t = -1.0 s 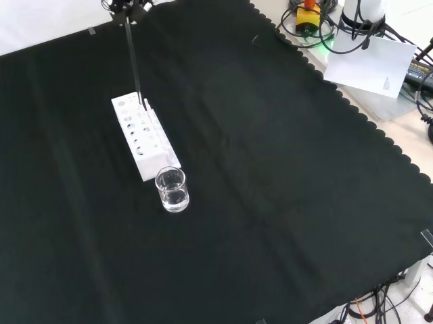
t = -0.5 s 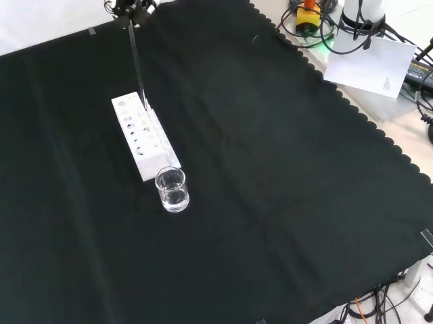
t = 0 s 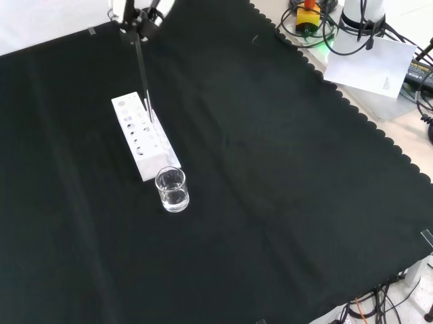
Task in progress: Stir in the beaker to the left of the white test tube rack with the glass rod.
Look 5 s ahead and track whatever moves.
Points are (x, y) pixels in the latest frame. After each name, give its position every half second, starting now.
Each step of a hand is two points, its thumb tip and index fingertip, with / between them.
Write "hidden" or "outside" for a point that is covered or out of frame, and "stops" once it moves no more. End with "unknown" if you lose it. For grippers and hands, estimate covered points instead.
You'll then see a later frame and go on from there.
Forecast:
glass rod: (144, 76) (155, 101) (157, 117) (162, 139) (167, 154) (172, 166) (167, 169) (161, 163) (164, 158) (170, 162) (167, 166)
white five-fingered robot hand: (141, 36)/(132, 41) (153, 61)/(144, 66) (154, 80)/(146, 86) (159, 103)/(151, 110) (164, 121)/(156, 128) (170, 136)/(162, 143) (166, 140)/(158, 148) (158, 132)/(150, 140) (161, 125)/(152, 133) (168, 129)/(160, 136) (164, 135)/(156, 144)

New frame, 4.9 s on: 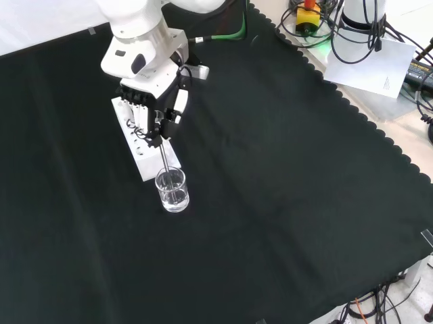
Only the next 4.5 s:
glass rod: (167, 167) (167, 165) (167, 163) (167, 162) (168, 160) (169, 159) (170, 159) (171, 164) (166, 164) (162, 159)
white five-fingered robot hand: (164, 136)/(156, 144) (165, 133)/(157, 142) (165, 131)/(157, 139) (165, 129)/(157, 137) (166, 127)/(157, 135) (166, 125)/(158, 133) (167, 126)/(159, 133) (170, 133)/(162, 140) (164, 132)/(156, 140) (160, 126)/(151, 134)

